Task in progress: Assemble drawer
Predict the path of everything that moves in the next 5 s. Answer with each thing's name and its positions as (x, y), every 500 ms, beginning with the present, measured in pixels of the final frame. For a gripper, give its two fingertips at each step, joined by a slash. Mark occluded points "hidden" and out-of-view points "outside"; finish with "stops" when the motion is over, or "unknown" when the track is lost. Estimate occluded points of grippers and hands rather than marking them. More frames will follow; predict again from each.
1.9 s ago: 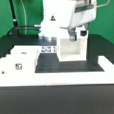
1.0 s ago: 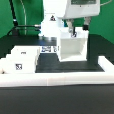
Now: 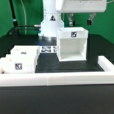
white drawer housing: (72, 44) (72, 44) (72, 44) (72, 44) (71, 44) (71, 45) (71, 48) (73, 52) (74, 54) (77, 52) (80, 51)
gripper: (74, 26)/(88, 25) (77, 28)/(91, 26) (76, 30)/(91, 28) (75, 34)/(90, 32) (82, 33)/(83, 33) (82, 33)/(83, 33) (83, 36)/(84, 36) (87, 41)/(88, 41) (87, 41)/(89, 41) (93, 41)/(95, 41) (96, 39)/(97, 39)

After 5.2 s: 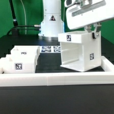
white drawer housing: (81, 50) (82, 51) (84, 51) (84, 52) (84, 52) (90, 55) (95, 56) stops
gripper: (94, 38)/(95, 38) (94, 38)/(95, 38) (94, 39)/(95, 39) (93, 42)/(94, 42) (92, 42)/(93, 42) (98, 47)/(99, 47) (105, 49)/(105, 49) (102, 47)/(109, 49) (100, 42)/(110, 43) (91, 26)/(103, 22) (74, 26)/(93, 21)

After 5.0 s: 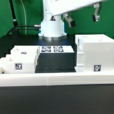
white drawer tray with knob: (19, 64) (19, 64) (19, 64) (19, 64) (19, 64) (19, 64) (19, 64) (19, 64) (20, 64) (21, 64) (23, 63)
gripper: (74, 26)/(93, 21) (63, 27)/(85, 23) (48, 32)/(68, 30) (38, 38)/(58, 37) (33, 44)/(52, 43) (25, 52)/(44, 52) (25, 52)/(44, 52) (24, 59)/(43, 58) (28, 64)/(46, 64) (31, 64)/(43, 64) (36, 64)/(38, 64)

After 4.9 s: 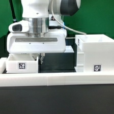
white drawer tray with knob: (22, 64) (24, 63) (25, 62) (28, 61) (33, 62) (39, 63) (48, 64) (52, 66) (49, 66) (47, 66) (49, 65)
gripper: (36, 64)/(38, 64) (37, 64)/(38, 64) (38, 61)/(40, 61) (40, 61)/(41, 61) (39, 61)/(40, 61) (41, 61)/(41, 61) (44, 62)/(44, 61) (49, 63)/(49, 62) (45, 63)/(45, 62) (42, 63)/(42, 62) (44, 64)/(44, 63)

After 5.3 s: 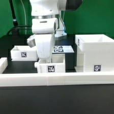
white drawer tray with knob: (51, 65) (54, 66) (59, 67) (61, 67) (61, 67) (62, 67) (64, 68) (64, 68) (64, 67) (64, 66) (64, 66)
gripper: (49, 63)/(49, 63) (52, 63)/(52, 63) (57, 64)/(57, 63) (57, 64)/(57, 63) (56, 64)/(56, 64) (58, 65)/(58, 64) (59, 66)/(59, 66) (59, 66)/(59, 65) (59, 65)/(59, 65) (58, 63)/(58, 63) (58, 63)/(57, 63)

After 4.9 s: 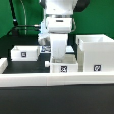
white drawer tray with knob: (64, 66) (65, 66) (66, 66) (68, 67) (69, 67) (70, 67) stops
gripper: (58, 63)/(58, 63) (59, 64)/(59, 64) (60, 64)/(60, 64) (61, 64)/(61, 64) (62, 64)/(62, 64) (64, 64)/(63, 64) (64, 64)/(64, 63) (66, 60)/(64, 54) (57, 55)/(56, 49) (48, 61)/(47, 55) (50, 67)/(49, 59)

